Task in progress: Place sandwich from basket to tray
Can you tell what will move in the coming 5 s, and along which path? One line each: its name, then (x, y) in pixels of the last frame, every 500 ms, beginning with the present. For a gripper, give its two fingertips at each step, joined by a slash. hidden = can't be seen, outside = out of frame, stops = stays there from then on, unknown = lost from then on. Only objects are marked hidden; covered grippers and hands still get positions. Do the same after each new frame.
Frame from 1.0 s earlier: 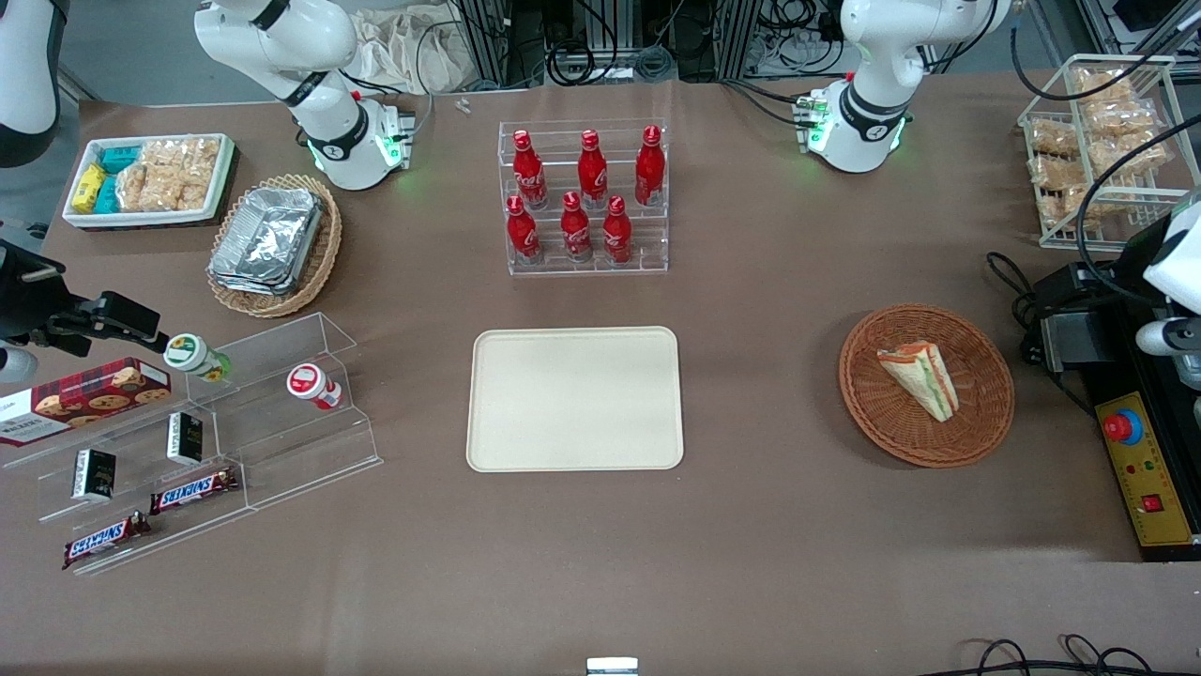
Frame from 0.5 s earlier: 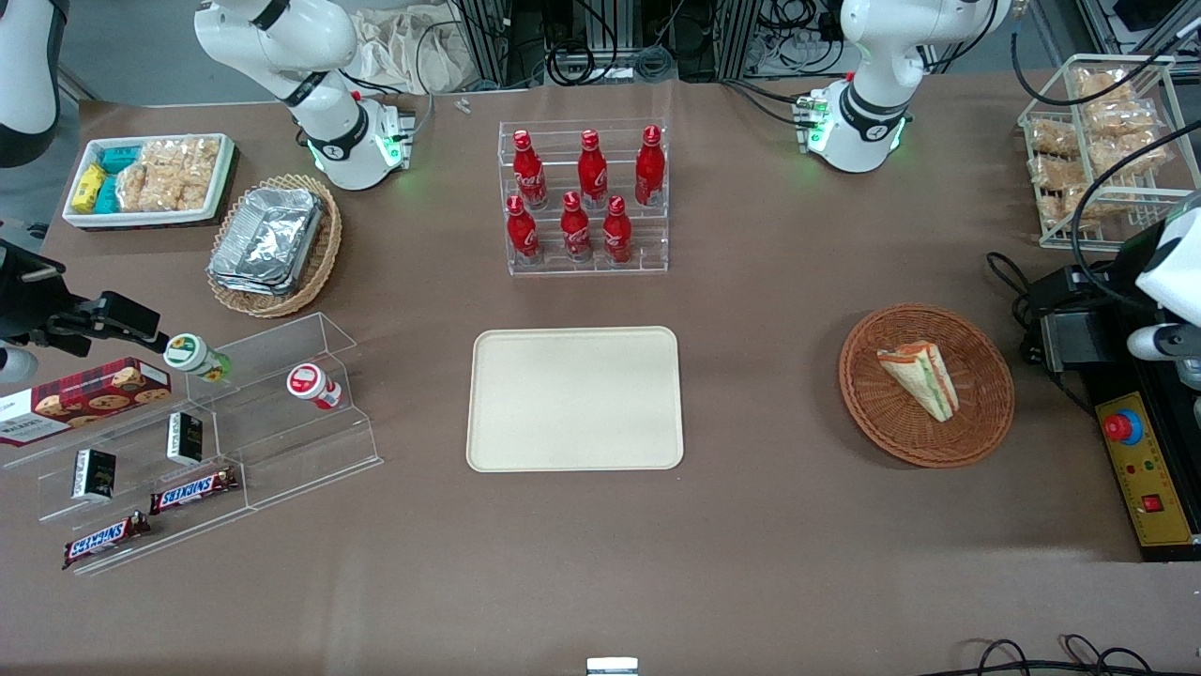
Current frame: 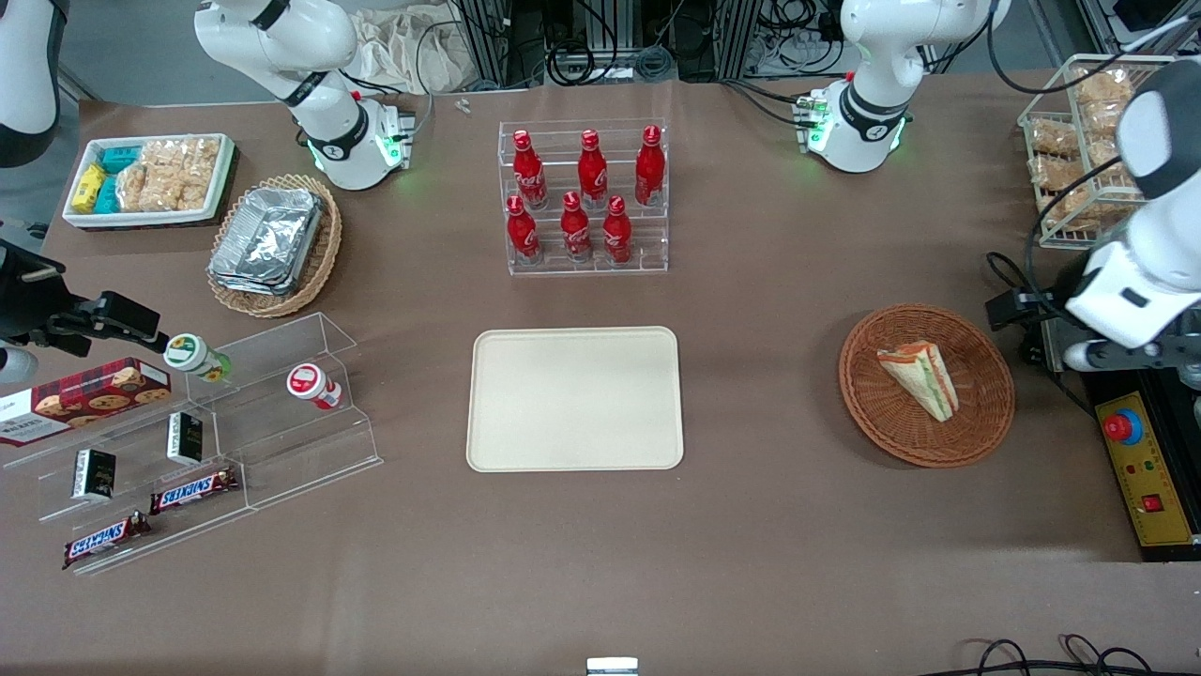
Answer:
wrapped triangular sandwich: (921, 377) (921, 377) (921, 377) (921, 377) (921, 377) (922, 377) (932, 373) (949, 343) (869, 332) hidden hidden
gripper: (995, 325)/(1066, 320) (944, 347)/(1001, 331) (917, 374)/(963, 351) (923, 389)/(963, 363) (911, 389)/(948, 362) (918, 387)/(935, 374) (934, 377)/(942, 370) (959, 346)/(969, 339) (833, 336)/(846, 332) (716, 345)/(729, 344) (661, 380)/(673, 380)

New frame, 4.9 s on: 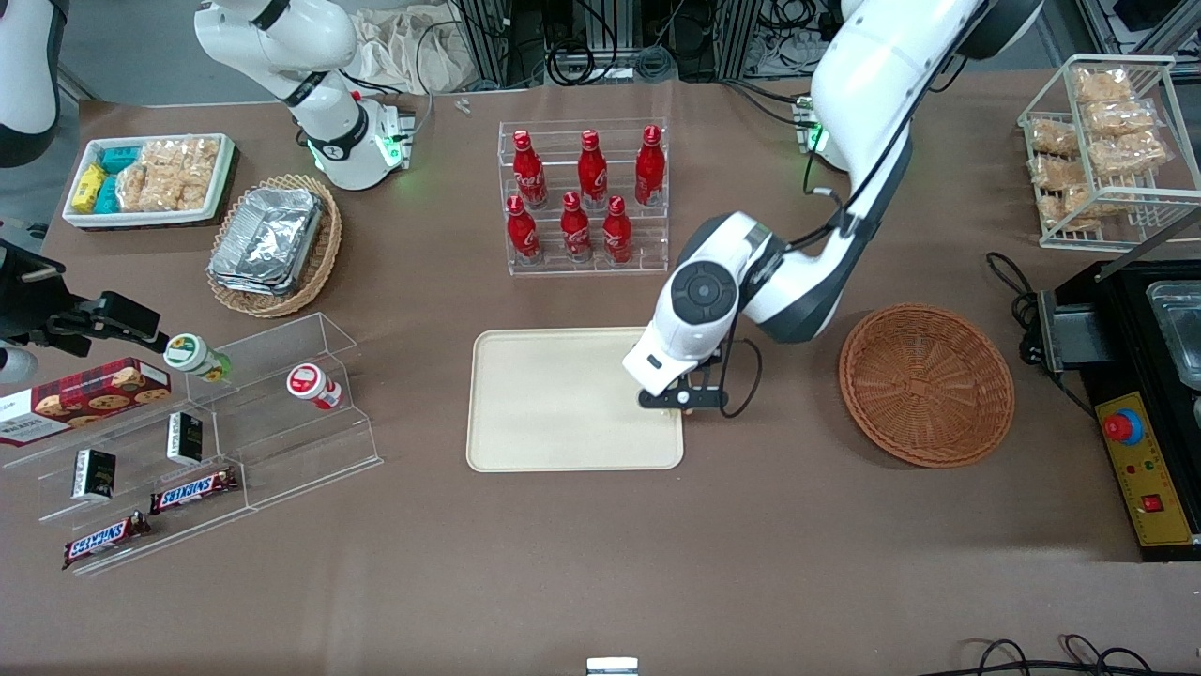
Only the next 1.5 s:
gripper: (666, 371)/(678, 371) (647, 392)/(659, 392) (652, 386)/(698, 385) (781, 375)/(843, 371)

